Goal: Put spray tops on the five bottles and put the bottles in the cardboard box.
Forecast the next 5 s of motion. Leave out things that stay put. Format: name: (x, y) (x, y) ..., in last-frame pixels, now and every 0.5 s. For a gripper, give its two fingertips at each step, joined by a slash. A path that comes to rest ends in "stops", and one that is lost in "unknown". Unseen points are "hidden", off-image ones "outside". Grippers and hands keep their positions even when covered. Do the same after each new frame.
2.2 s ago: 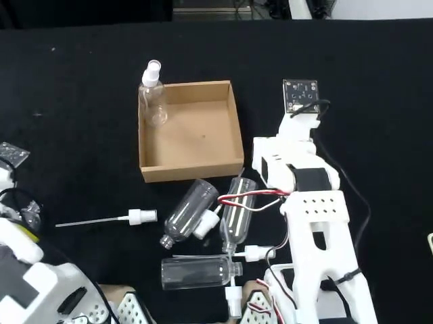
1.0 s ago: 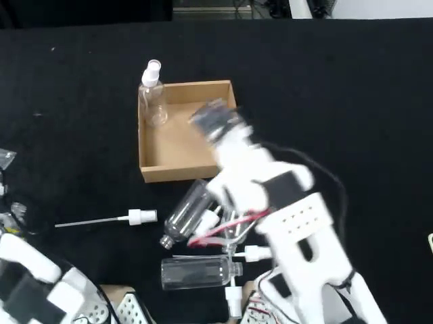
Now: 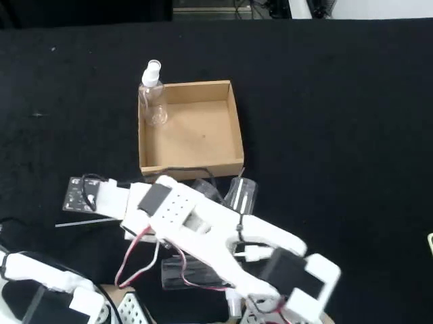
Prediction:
white spray top with tube: (120, 218) (118, 219) (116, 220) hidden hidden (198, 151) (247, 137) (316, 143) hidden hidden hidden
clear plastic bottle: hidden hidden hidden hidden hidden hidden (147, 153) (156, 153) (160, 157) (157, 161) (156, 162)
left gripper: outside outside outside outside outside (28, 189)/(61, 196) (90, 166)/(122, 173) (141, 149)/(174, 158) (147, 151)/(180, 160) (145, 155)/(178, 163) (143, 156)/(177, 163)
right gripper: (134, 229)/(140, 205) (133, 227)/(137, 208) (132, 222)/(135, 208) (132, 219)/(136, 206) (154, 209)/(158, 196) (201, 183)/(209, 170) (271, 160)/(281, 147) (329, 169)/(341, 160) (346, 179)/(360, 177) (347, 182)/(361, 185) (356, 189)/(365, 178)

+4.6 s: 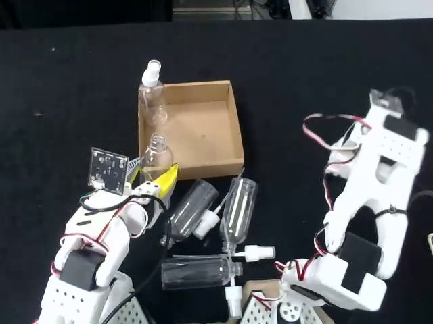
white spray top with tube: hidden hidden hidden hidden hidden hidden hidden (321, 157) (252, 68) (176, 49) (114, 45)
clear plastic bottle: (156, 162) (156, 162) (156, 162) (154, 161) (144, 159) (144, 158) (143, 158) (143, 154) (143, 144) (141, 140) (138, 137)
left gripper: (144, 156)/(178, 163) (143, 156)/(177, 163) (143, 156)/(177, 163) (141, 155)/(175, 162) (131, 153)/(164, 158) (130, 153)/(164, 157) (129, 153)/(163, 157) (129, 148)/(164, 151) (129, 134)/(165, 137) (127, 126)/(163, 128) (123, 119)/(161, 122)
right gripper: (348, 182)/(361, 187) (358, 194)/(365, 183) (363, 216)/(364, 203) (355, 214)/(360, 202) (347, 200)/(360, 195) (340, 200)/(352, 193) (336, 201)/(347, 191) (311, 158)/(326, 147) (238, 66)/(264, 57) (155, 46)/(183, 30) (86, 41)/(114, 18)

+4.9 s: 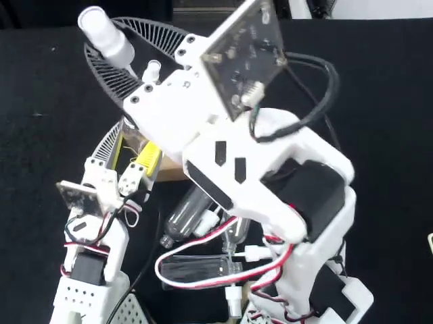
white spray top with tube: (114, 47) (115, 35) (112, 34) (118, 55) (126, 83) (130, 108) (139, 119) (94, 115) (35, 110) hidden hidden
clear plastic bottle: (139, 138) (138, 135) (138, 135) (139, 136) (139, 135) (139, 133) (143, 139) (105, 136) (54, 132) hidden hidden
left gripper: (124, 119)/(161, 122) (122, 118)/(160, 120) (122, 118)/(160, 120) (122, 119)/(161, 121) (121, 118)/(161, 120) (120, 117)/(160, 118) (127, 129)/(164, 131) (85, 127)/(123, 122) (29, 124)/(68, 110) outside outside
right gripper: (86, 45)/(114, 20) (87, 25)/(118, 8) (86, 24)/(117, 12) (96, 50)/(124, 38) (135, 65)/(165, 51) (188, 66)/(223, 51) (304, 123)/(321, 123) (286, 159)/(297, 159) (272, 178)/(281, 178) stops

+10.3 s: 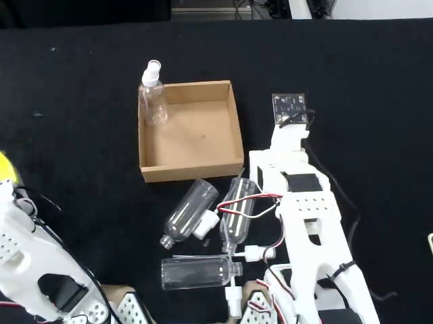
left gripper: outside outside outside outside outside outside outside outside (8, 141)/(19, 127) (21, 129)/(45, 117) (34, 117)/(70, 106)

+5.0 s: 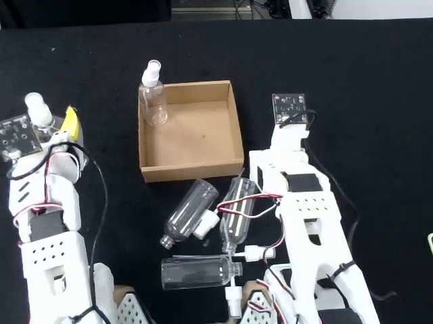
white spray top with tube: (41, 115) (65, 108) (77, 105) (76, 104) (86, 103) (87, 101) (91, 101) (112, 99) (138, 97) (144, 102) (141, 101)
clear plastic bottle: (57, 140) (77, 134) (87, 131) (91, 126) (103, 123) (106, 119) (110, 116) (130, 119) (151, 120) (152, 125) (148, 123)
left gripper: (34, 117)/(70, 106) (58, 110)/(95, 101) (70, 107)/(108, 100) (67, 103)/(108, 95) (75, 99)/(119, 92) (74, 95)/(120, 86) (77, 93)/(125, 83) (103, 95)/(144, 89) (131, 95)/(168, 92) (137, 99)/(171, 99) (133, 98)/(167, 98)
right gripper: (272, 178)/(281, 178) (272, 178)/(281, 178) (272, 178)/(281, 178) (272, 178)/(281, 178) (272, 178)/(281, 178) (272, 178)/(281, 178) (272, 178)/(281, 178) (277, 176)/(287, 176) (286, 175)/(295, 176) stops

